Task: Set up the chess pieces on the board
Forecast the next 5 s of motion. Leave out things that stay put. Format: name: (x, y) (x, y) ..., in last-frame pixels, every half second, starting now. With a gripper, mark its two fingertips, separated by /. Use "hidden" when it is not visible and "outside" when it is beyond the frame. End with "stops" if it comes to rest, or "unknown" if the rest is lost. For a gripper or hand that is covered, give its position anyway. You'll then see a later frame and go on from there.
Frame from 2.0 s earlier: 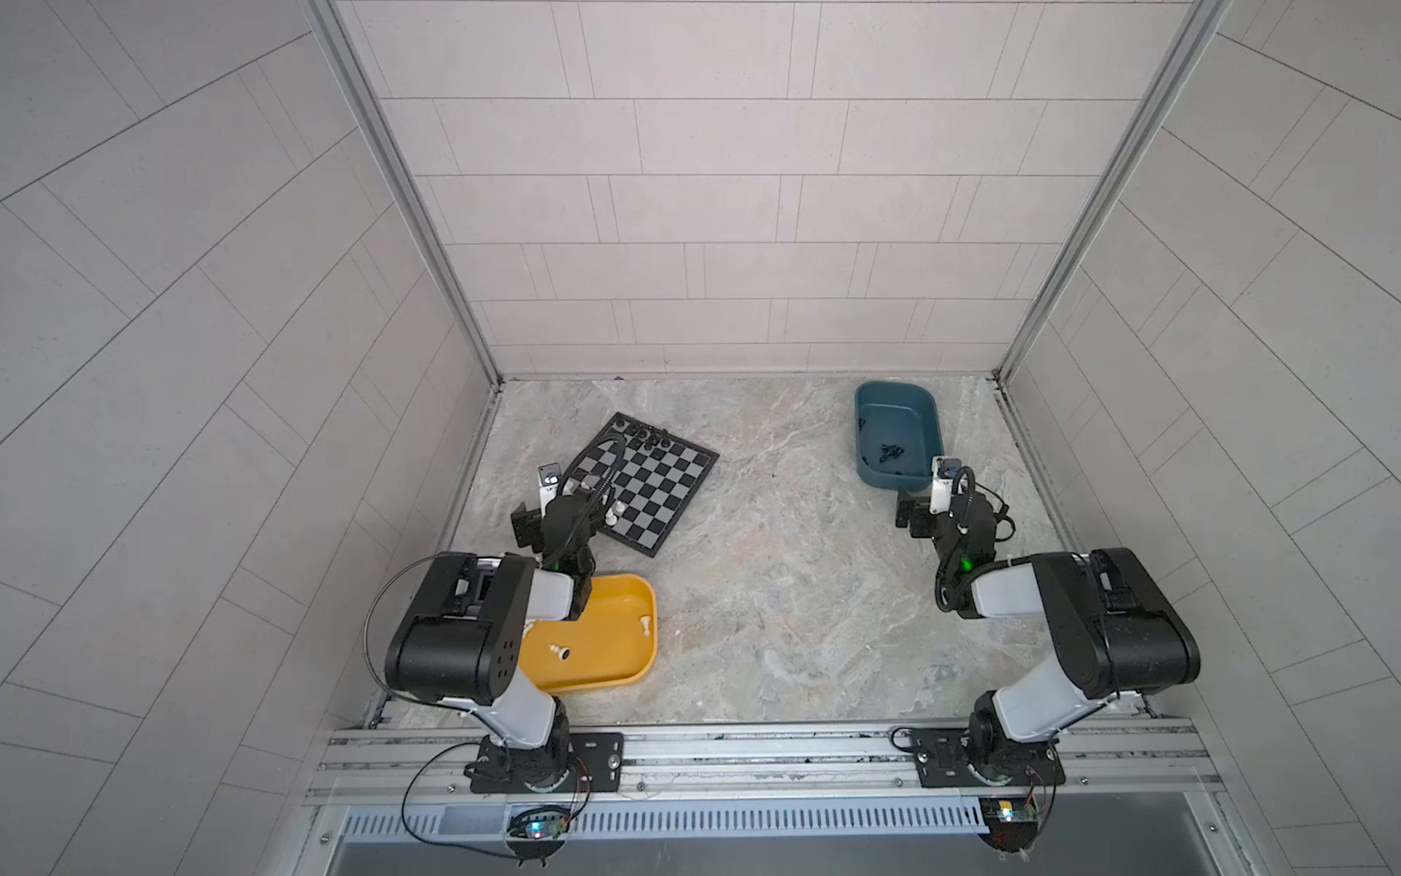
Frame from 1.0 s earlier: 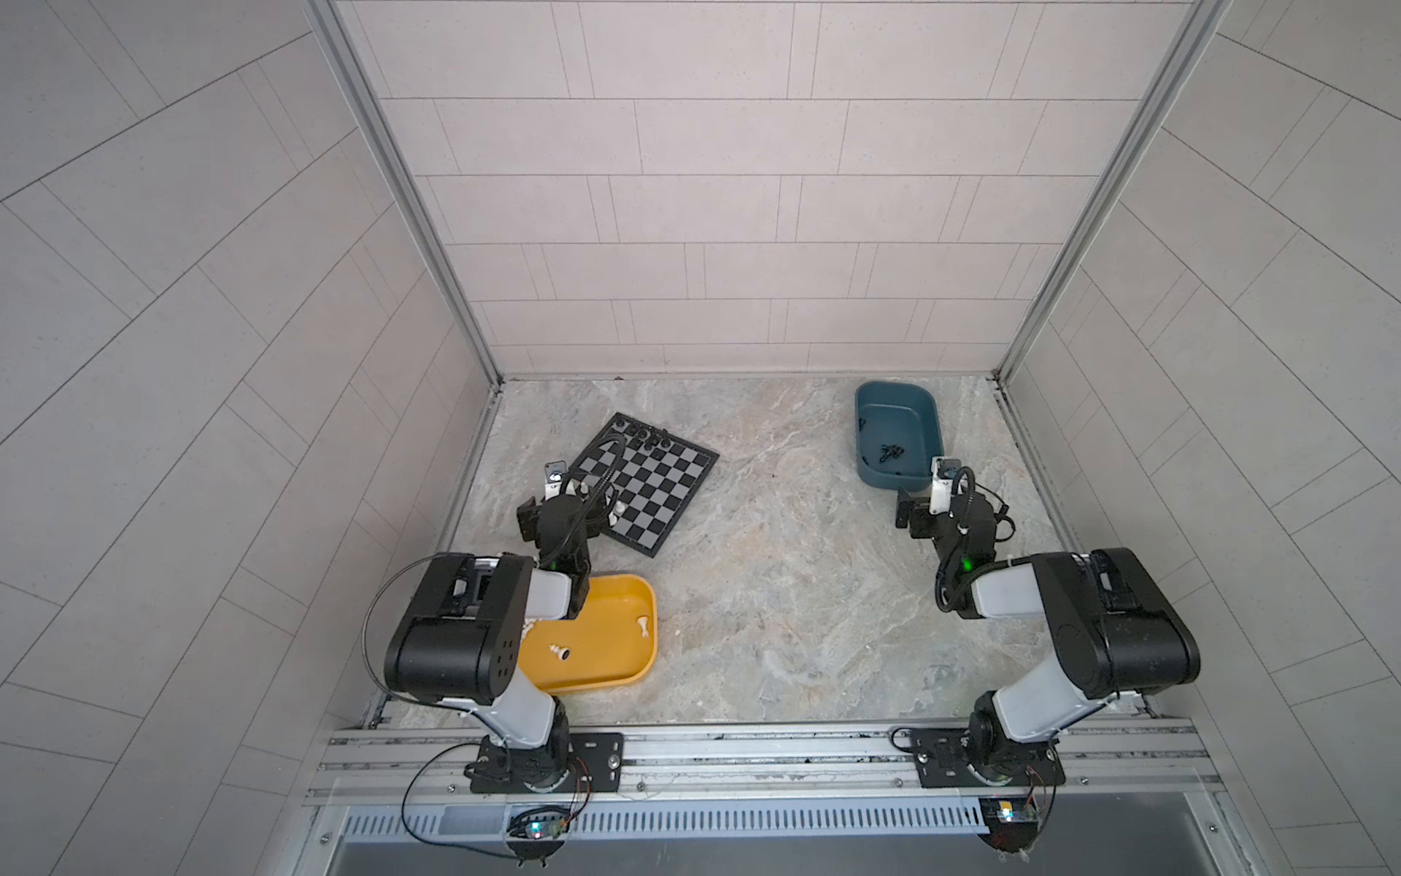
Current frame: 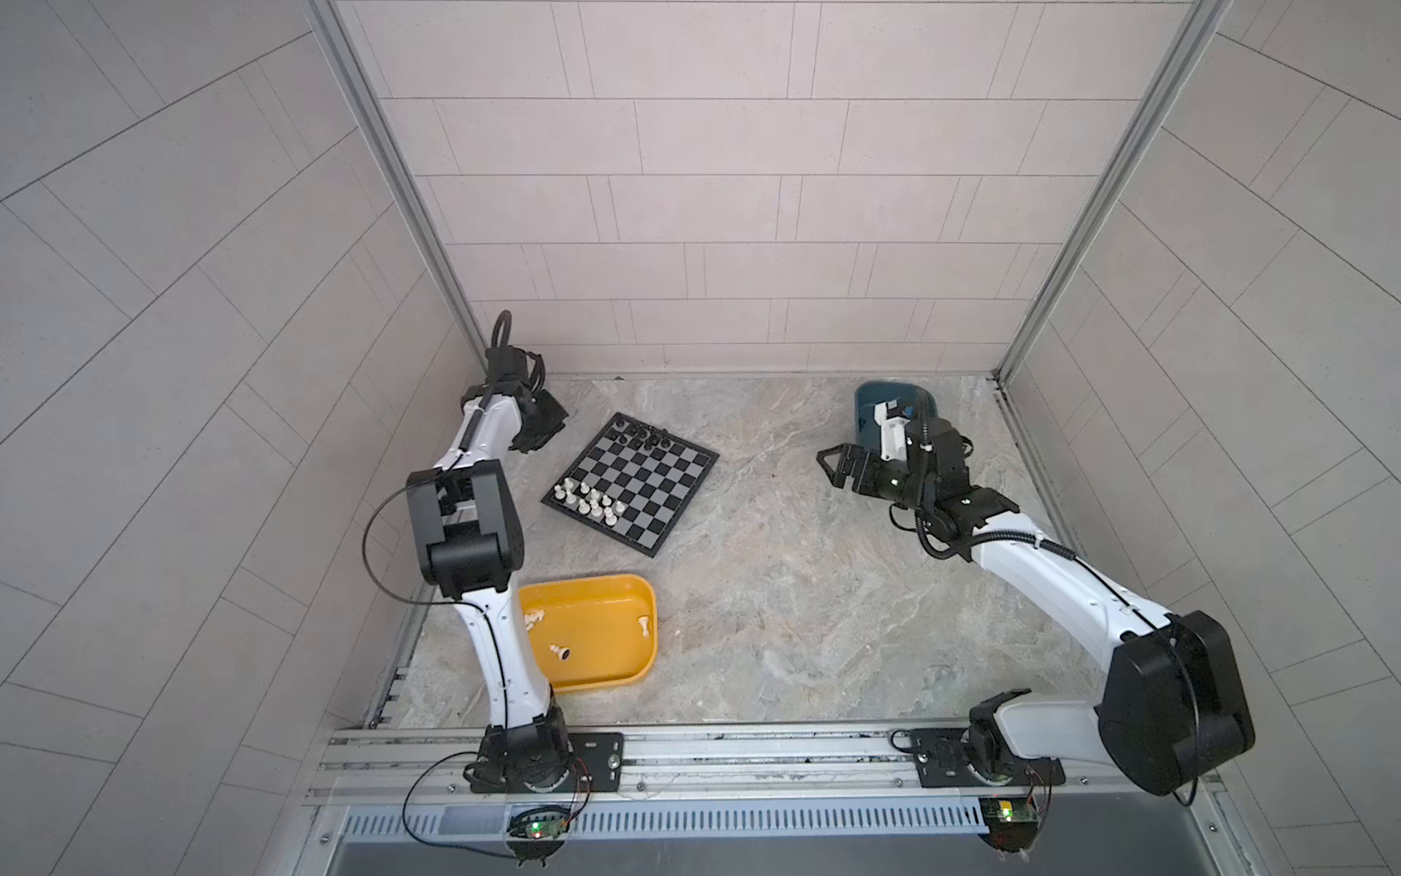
black and white chessboard: (633, 482) (634, 482) (658, 494) (697, 516) (710, 526) (720, 534) (742, 531) (773, 525) (799, 521) stops
left gripper: (532, 447)/(565, 414) (556, 450)/(582, 420) (599, 459)/(621, 438) (635, 475)/(657, 455) (603, 501)/(624, 481) (588, 524)/(607, 505) (633, 527)/(651, 510) (675, 526)/(692, 510) (692, 526)/(710, 509) (615, 535)/(641, 512) (581, 581)/(598, 564)
right gripper: (834, 484)/(819, 453) (823, 503)/(803, 477) (838, 503)/(819, 477) (857, 505)/(840, 481) (849, 519)/(833, 500) (840, 529)/(824, 515) (853, 529)/(835, 515) (878, 531)/(860, 515) (895, 530)/(879, 511) (882, 523)/(869, 498) (859, 529)/(847, 504)

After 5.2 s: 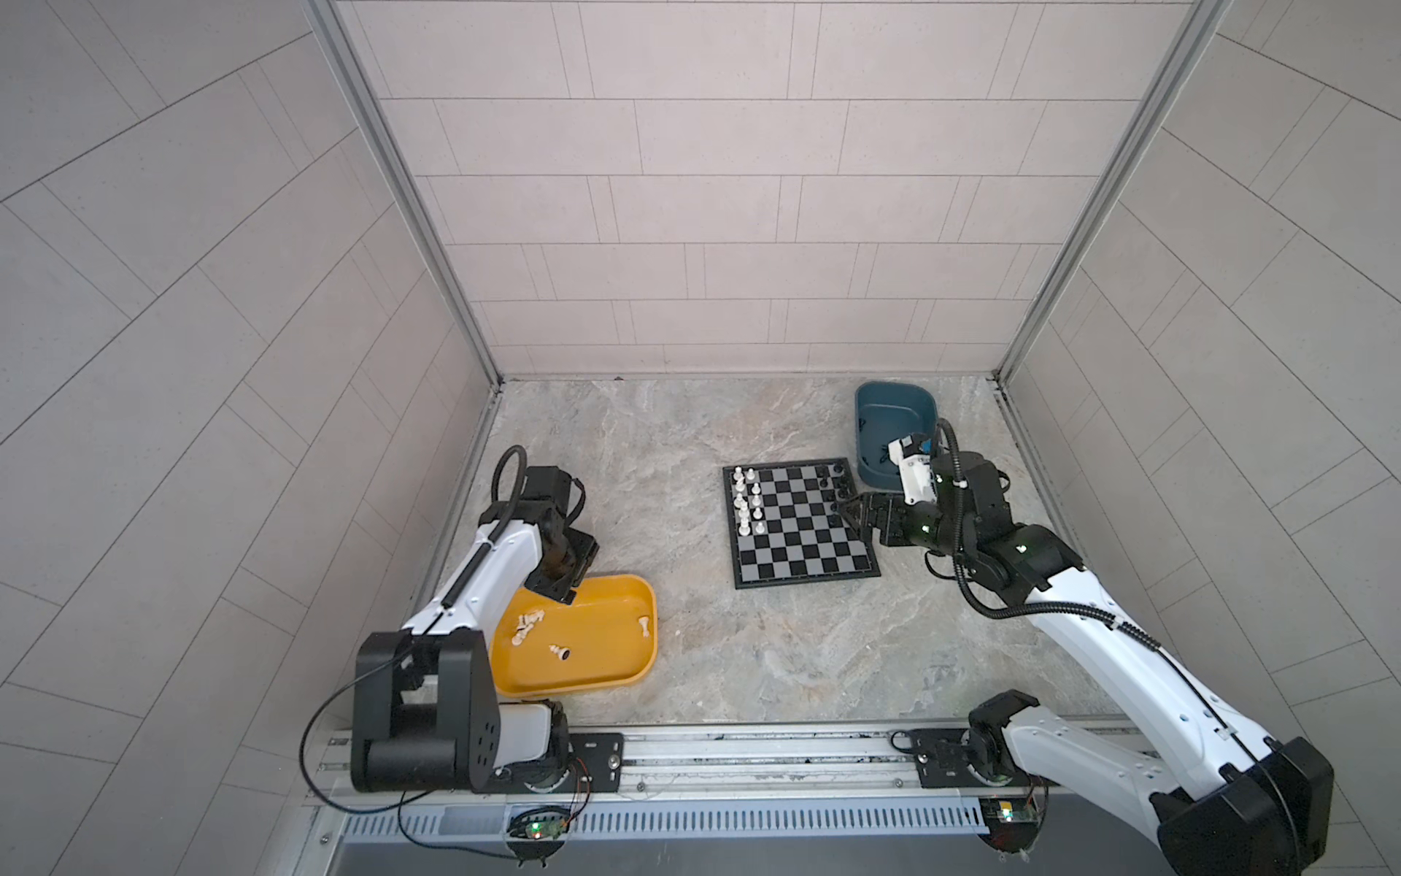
yellow plastic tray: (574, 633) (579, 601) (623, 552) (648, 545) (657, 541) stops
white chess pawn: (525, 622) (543, 571) (604, 514) (637, 504) hidden (650, 508) (649, 507) (648, 506) (650, 504) hidden hidden
white chess piece: (519, 635) (533, 586) (592, 533) (634, 510) (641, 517) (641, 510) (640, 509) (639, 508) (641, 506) (641, 506) hidden
white chess piece: (560, 650) (550, 571) (604, 515) hidden hidden (668, 506) (668, 506) (668, 506) (668, 504) (668, 504) hidden
left gripper: (567, 600)/(580, 585) (591, 574)/(606, 559) (657, 530)/(672, 520) (684, 531)/(698, 525) (690, 526)/(705, 521) (633, 506)/(661, 502) (637, 504)/(660, 501) (641, 502)/(659, 499) (647, 498)/(655, 495) (690, 513)/(699, 511) (754, 540)/(763, 539)
right gripper: (849, 532)/(838, 506) (850, 528)/(837, 502) (855, 522)/(843, 495) (873, 524)/(862, 495) (882, 517)/(871, 486) (867, 528)/(856, 499) (866, 529)/(855, 499) (867, 530)/(856, 499) (869, 535)/(858, 503) (878, 546)/(864, 510) (890, 559)/(869, 519)

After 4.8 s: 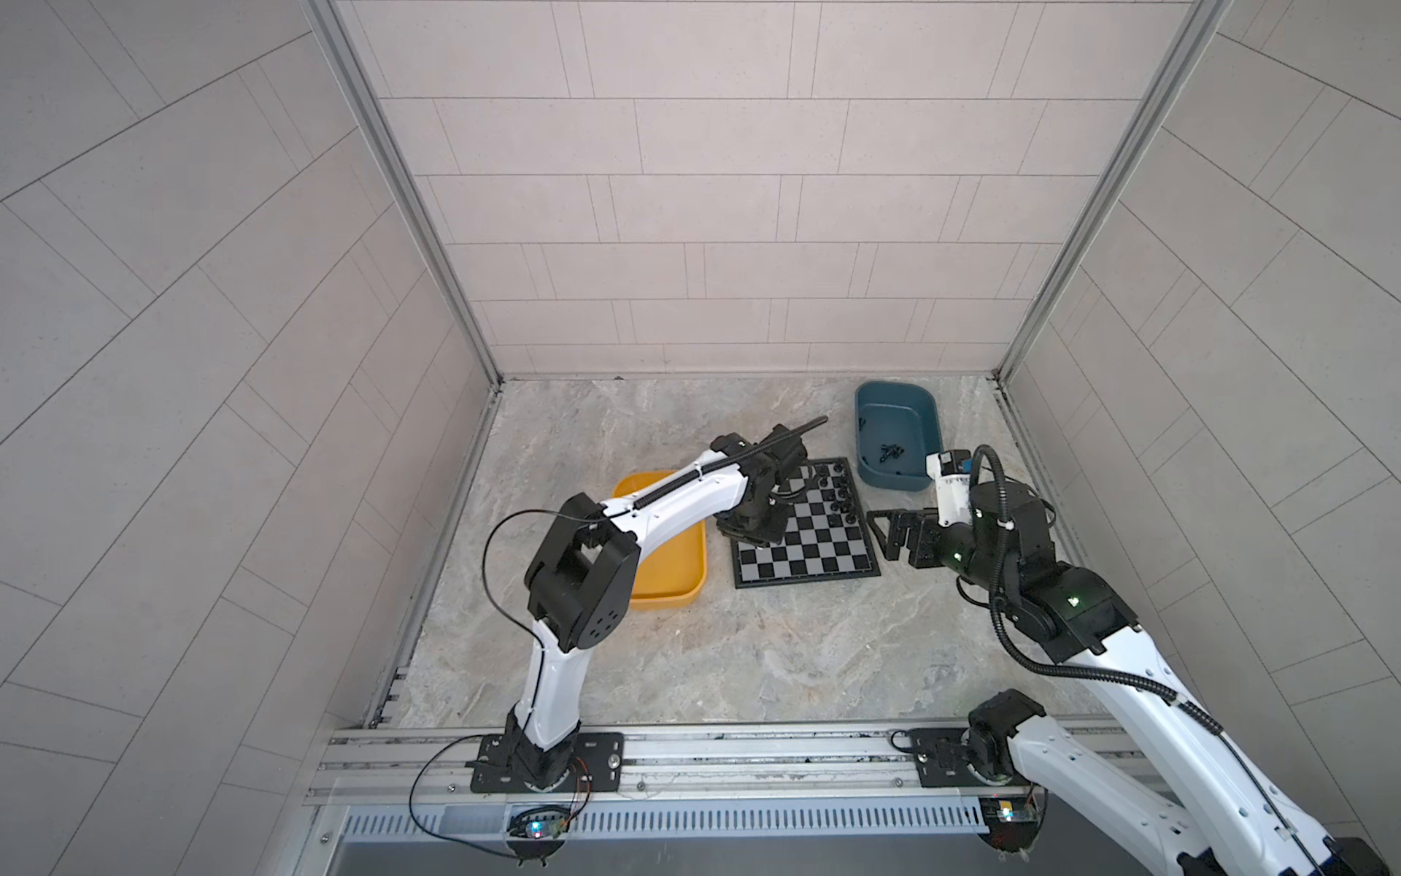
left gripper: (753, 541)/(762, 539) (755, 539)/(764, 539) (754, 539)/(765, 539) (752, 539)/(768, 539) (721, 532)/(745, 528) (645, 517)/(680, 501) (622, 510)/(653, 493) (627, 510)/(651, 496) (636, 523)/(653, 510) (648, 533)/(661, 524) (648, 530)/(659, 526)
right gripper: (889, 556)/(869, 517) (891, 563)/(869, 521) (892, 564)/(870, 522) (894, 566)/(872, 524) (890, 564)/(868, 523) (875, 555)/(853, 517) stops

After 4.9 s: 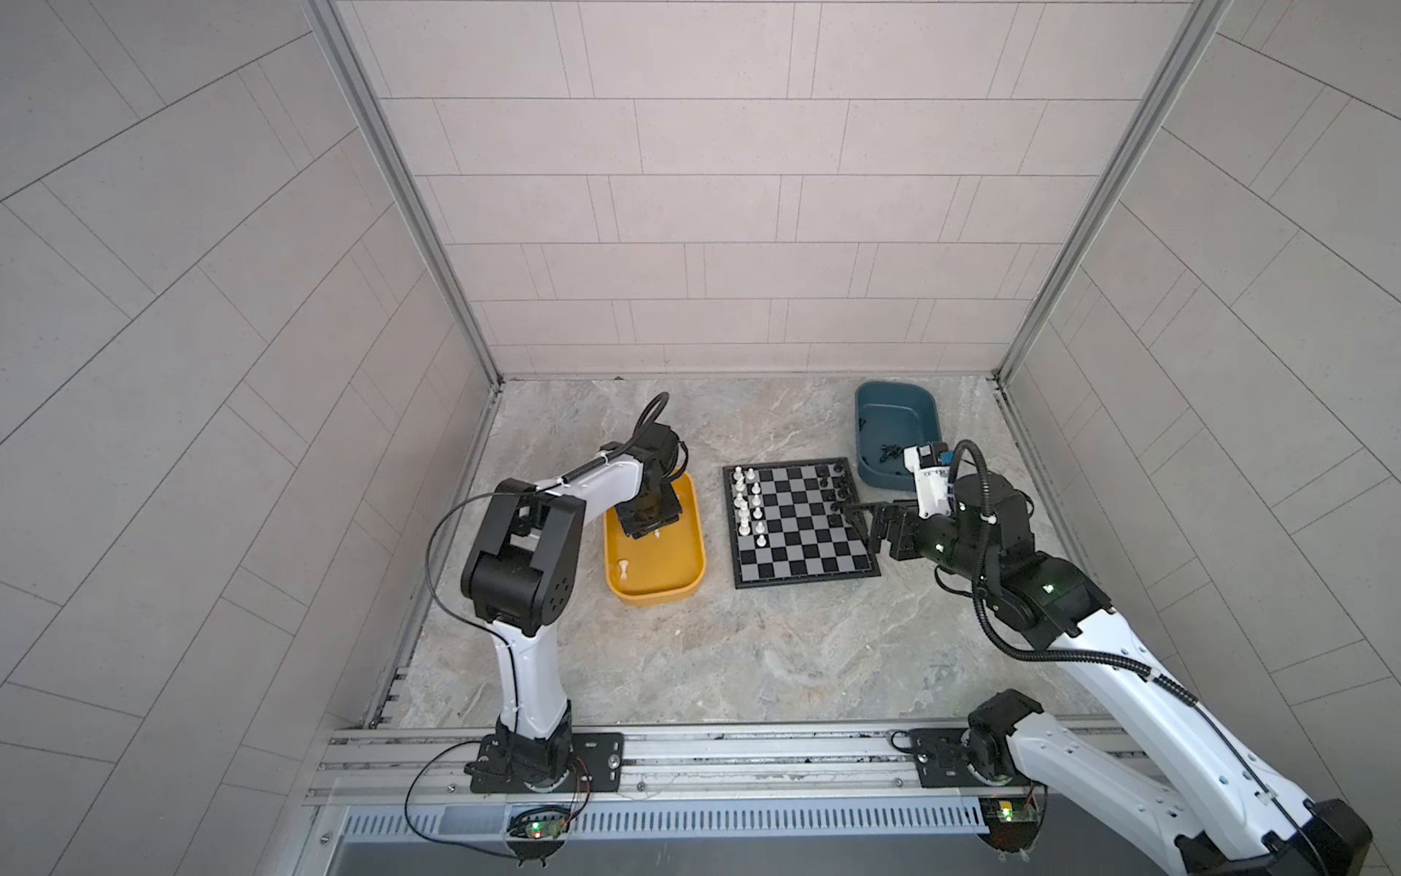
white chess piece: (655, 530) (652, 530) (655, 523) (657, 517) (669, 507) (694, 494) (713, 485) (709, 486) (745, 486) hidden hidden
left gripper: (648, 530)/(659, 526) (648, 528)/(659, 526) (649, 522)/(659, 517) (650, 516)/(659, 509) (660, 508)/(668, 499) (685, 497)/(691, 487) (705, 489)/(709, 478) (702, 498)/(711, 477) (686, 491)/(704, 472) (657, 515)/(665, 486) (637, 541)/(633, 499)
right gripper: (869, 550)/(847, 512) (871, 552)/(852, 512) (866, 550)/(846, 512) (861, 549)/(841, 511) (833, 540)/(816, 505) (769, 520)/(759, 492) (717, 500)/(714, 483) (713, 492)/(712, 484) (747, 492)/(747, 484) (748, 522)/(744, 513) (736, 546)/(729, 538)

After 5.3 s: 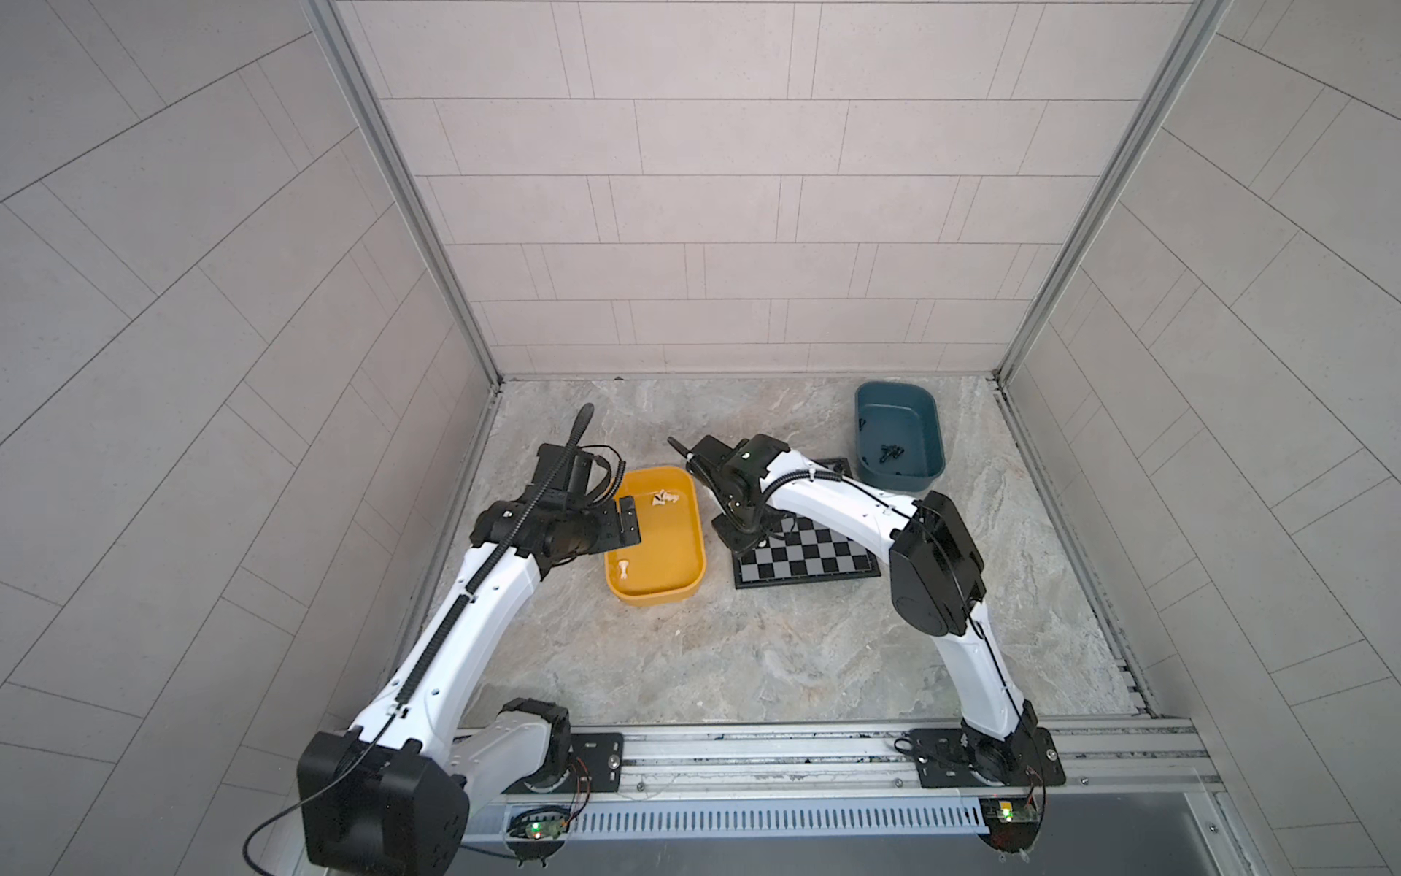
left gripper: (637, 541)/(633, 499) (637, 541)/(633, 499) (637, 541)/(633, 499) (637, 541)/(633, 499) (645, 525)/(641, 487) (650, 517)/(653, 483) (644, 527)/(668, 499) (648, 512)/(665, 493) (650, 510)/(661, 497) (653, 502)/(661, 490) (658, 496)/(664, 485)
right gripper: (740, 543)/(731, 537) (742, 545)/(733, 539) (742, 545)/(730, 536) (742, 545)/(727, 534) (765, 530)/(748, 513) (796, 523)/(778, 500) (830, 539)/(813, 513) (839, 547)/(821, 519) (845, 539)/(827, 512) (779, 543)/(759, 519) (718, 532)/(698, 510)

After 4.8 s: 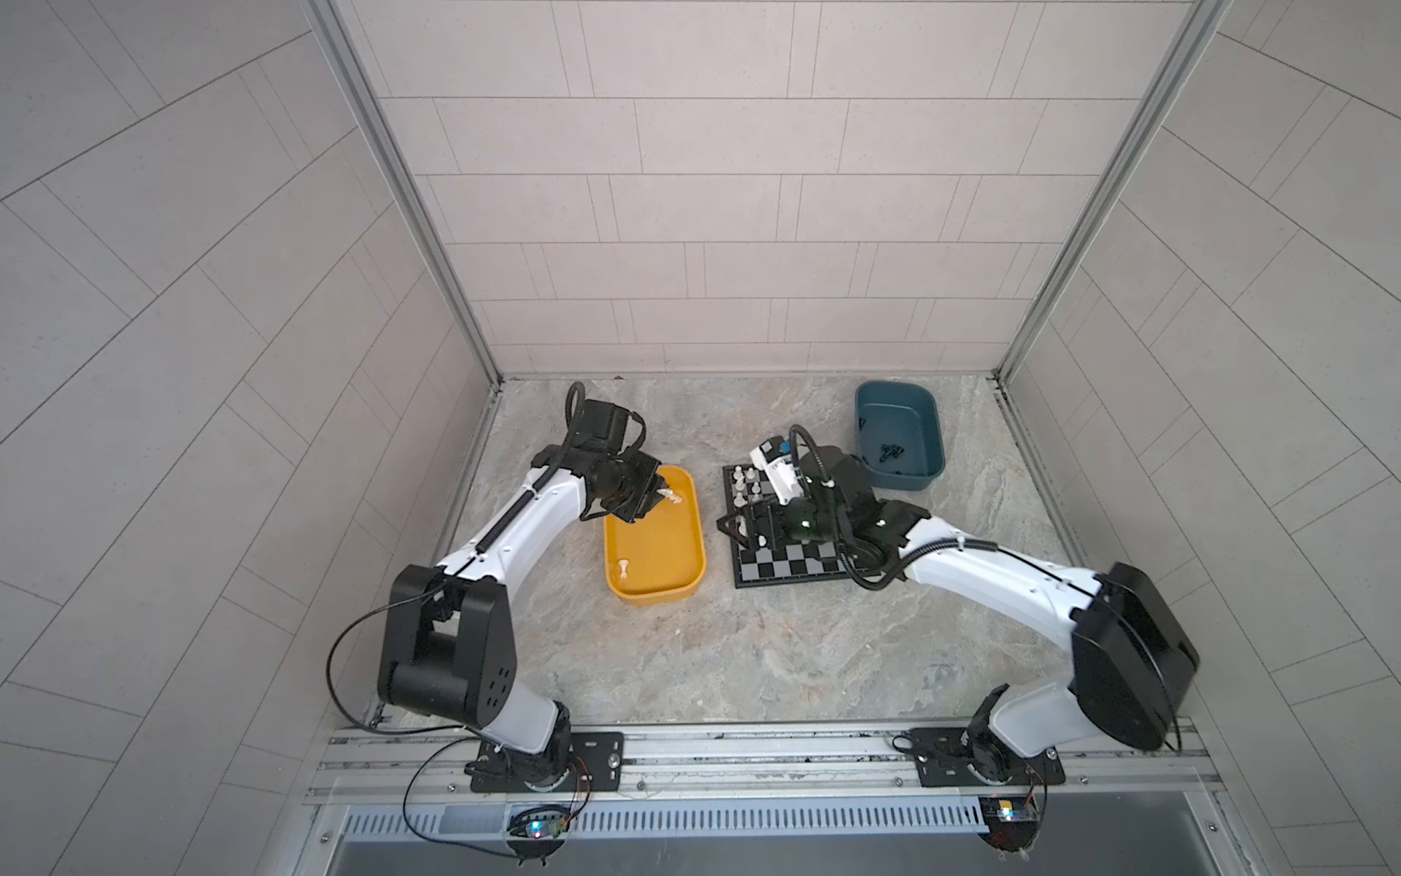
white chess piece: (663, 493) (672, 491) (669, 491) (690, 484) hidden hidden hidden hidden hidden (760, 532) (760, 532)
left gripper: (655, 497)/(661, 486) (663, 495)/(668, 484) (660, 498)/(666, 482) (644, 495)/(667, 457) (647, 495)/(653, 452) (653, 509)/(644, 473) (652, 521)/(643, 486) (652, 519)/(642, 484) (652, 517)/(642, 482) (658, 508)/(659, 482) (652, 504)/(670, 480)
right gripper: (740, 545)/(718, 523) (689, 514)/(672, 493) (677, 502)/(670, 490) (694, 491)/(693, 482) (764, 540)/(759, 533) (780, 570)/(772, 564) (760, 563)/(750, 556) (761, 558)/(748, 550) (762, 553)/(747, 544) (792, 534)/(774, 515) (839, 539)/(822, 513)

